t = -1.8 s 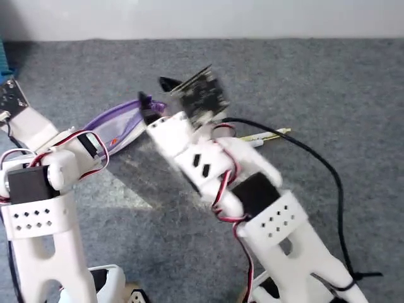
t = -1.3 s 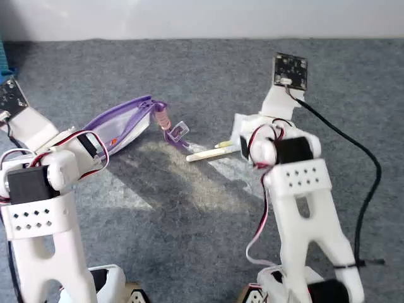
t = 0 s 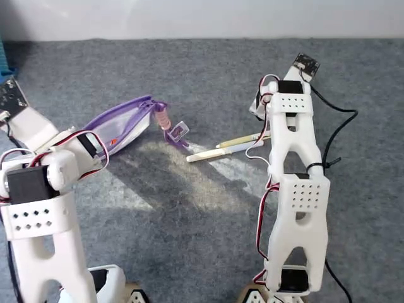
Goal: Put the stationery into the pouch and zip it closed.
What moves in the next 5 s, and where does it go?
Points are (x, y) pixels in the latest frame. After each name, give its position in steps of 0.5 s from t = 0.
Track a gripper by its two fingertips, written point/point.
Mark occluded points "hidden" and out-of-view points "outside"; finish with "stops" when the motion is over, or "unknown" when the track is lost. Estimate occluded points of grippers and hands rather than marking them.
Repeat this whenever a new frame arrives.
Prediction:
yellow pen: (253, 138) (253, 138) (252, 140) (252, 140) (253, 141) (256, 144) (269, 144) (272, 123) (211, 119) (133, 84) (113, 77)
cream and pale blue pen: (225, 151) (225, 151) (226, 152) (226, 153) (227, 154) (234, 168) (264, 224) (278, 246) stops
right gripper: (263, 126)/(282, 129) (270, 130)/(286, 135) (269, 133)/(281, 142) (272, 130)/(286, 139) (272, 130)/(287, 138) (271, 131)/(283, 140) (280, 118)/(291, 122) (279, 96)/(292, 98) (210, 90)/(229, 84) (123, 64)/(138, 52) (95, 69)/(110, 52)

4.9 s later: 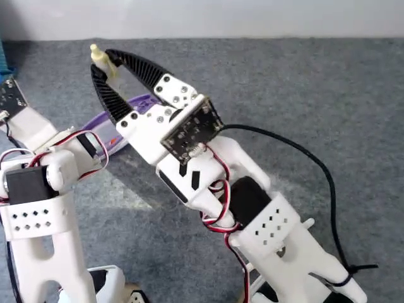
yellow pen: (112, 74) (120, 86) (129, 97) (134, 106) (138, 114) (129, 123) (112, 136) (116, 138) stops
right gripper: (93, 66)/(107, 51) (102, 78)/(120, 57) (111, 90)/(133, 62) (132, 86)/(151, 64) (162, 69)/(171, 64) (148, 92)/(152, 85) (170, 89)/(173, 82) (226, 146)/(231, 139) (257, 181)/(263, 177) (272, 199)/(280, 201) (287, 218)/(296, 225)

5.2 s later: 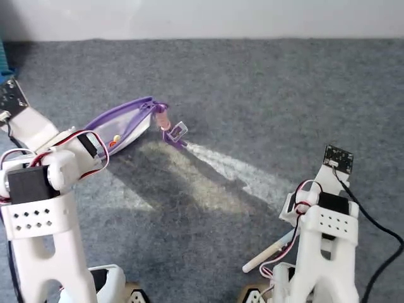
cream and pale blue pen: (278, 246) (278, 235) (271, 212) (211, 154) (141, 107) hidden hidden (121, 134) stops
right gripper: (293, 226)/(302, 234) (292, 206)/(302, 211) (280, 176)/(293, 178) (212, 120)/(229, 117) (128, 84)/(145, 74) (98, 82)/(117, 63) (107, 98)/(128, 71) (148, 118)/(168, 99) (163, 127)/(181, 116) (156, 122)/(173, 112) (154, 116)/(169, 110)

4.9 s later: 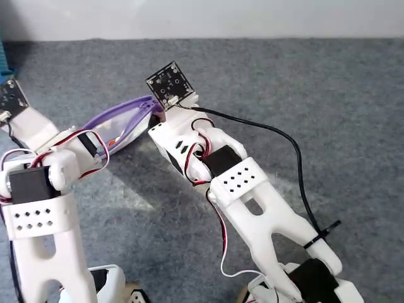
translucent pouch with purple zipper: (119, 128) (120, 126) (126, 130) (134, 134) (150, 129) (167, 115) (158, 115) (152, 144) (156, 166) (187, 133) (191, 92)
orange-capped marker: (113, 143) (113, 142) (118, 146) (125, 150) (146, 147) (173, 137) (166, 135) (157, 157) (159, 176) (190, 150) (196, 116)
yellow pen: (118, 139) (118, 138) (121, 140) (124, 144) (142, 141) (169, 132) (162, 131) (157, 151) (161, 167) (192, 139) (194, 111)
cream and pale blue pen: (121, 135) (121, 134) (121, 140) (122, 148) (139, 149) (167, 141) (161, 141) (157, 156) (162, 163) (191, 134) (191, 117)
left gripper: (92, 150)/(96, 152) (92, 150)/(96, 152) (84, 156)/(110, 147) (74, 163)/(128, 141) (66, 167)/(135, 137) (62, 166)/(130, 139) (62, 172)/(131, 146) (65, 175)/(136, 157) (68, 176)/(140, 167) (69, 176)/(140, 163) (70, 176)/(141, 162)
right gripper: (153, 116)/(169, 110) (158, 114)/(168, 109) (162, 110)/(170, 105) (167, 105)/(174, 100) (176, 90)/(184, 84) (183, 65)/(191, 59) (165, 57)/(172, 49) (166, 93)/(173, 85) (174, 123)/(182, 115) (191, 81)/(200, 73) (205, 35)/(218, 27)

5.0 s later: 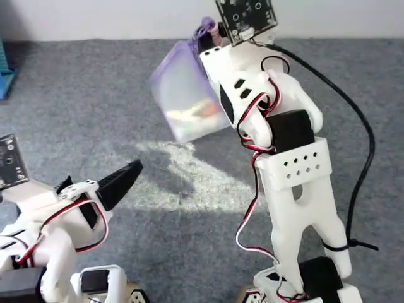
translucent pouch with purple zipper: (191, 92) (213, 75) (219, 70) (178, 108) (199, 117) (187, 121) (176, 124) (169, 128) (179, 147) (178, 162) (164, 136)
orange-capped marker: (196, 116) hidden hidden (186, 120) (201, 134) (190, 144) (178, 153) (173, 158) (187, 167) (179, 185) (170, 157)
yellow pen: (194, 111) (213, 94) (218, 87) (182, 118) (200, 131) (191, 140) (181, 149) (178, 154) (192, 165) (186, 182) (171, 150)
cream and pale blue pen: (191, 117) (211, 98) (217, 89) (180, 119) (197, 129) (189, 138) (181, 146) (178, 151) (193, 164) (187, 181) (169, 147)
left gripper: (70, 176)/(141, 162) (88, 178)/(158, 169) (102, 179)/(171, 175) (102, 179)/(170, 174) (102, 179)/(170, 174) (102, 181)/(170, 175) (102, 182)/(170, 176) (97, 181)/(163, 171) (76, 166)/(139, 147) (69, 160)/(135, 141) (69, 162)/(138, 146)
right gripper: (205, 35)/(218, 27) (221, 23)/(234, 16) (224, 26)/(236, 20) (185, 80)/(193, 74) (190, 95)/(198, 90) (187, 83)/(196, 77) (183, 71)/(193, 64) (183, 70)/(193, 64) (194, 109)/(203, 101) (184, 98)/(194, 91) (168, 77)/(179, 70)

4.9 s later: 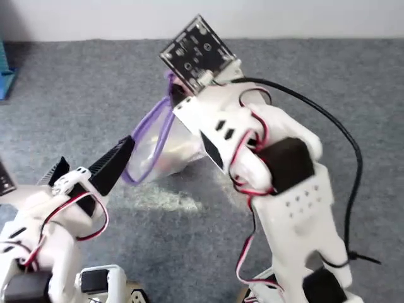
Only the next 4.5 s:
translucent pouch with purple zipper: (163, 144) (168, 122) (170, 121) (159, 124) (158, 131) (164, 133) (172, 138) (193, 142) (190, 145) (189, 138)
orange-capped marker: (169, 160) (175, 149) (179, 144) (168, 146) (158, 153) (162, 152) (165, 155) (193, 167) hidden hidden
yellow pen: (174, 153) (170, 143) (174, 137) (165, 137) (164, 150) (164, 150) (167, 154) (197, 171) (181, 155) hidden
cream and pale blue pen: (173, 151) (170, 137) (178, 132) (168, 138) (168, 150) (166, 148) (168, 151) (194, 169) (187, 145) hidden
left gripper: (63, 157)/(132, 138) (89, 175)/(159, 168) (115, 185)/(181, 185) (121, 177)/(184, 175) (74, 152)/(133, 131) (88, 146)/(143, 132) (94, 142)/(148, 131) (106, 124)/(160, 117) (152, 105)/(207, 105) (144, 113)/(202, 111)
right gripper: (173, 85)/(183, 78) (161, 64)/(171, 57) (161, 60)/(171, 54) (160, 58)/(170, 51) (170, 90)/(181, 83) (175, 107)/(188, 99) (194, 135)/(207, 126) (220, 131)/(234, 123) (222, 130)/(236, 122) (217, 131)/(231, 123)

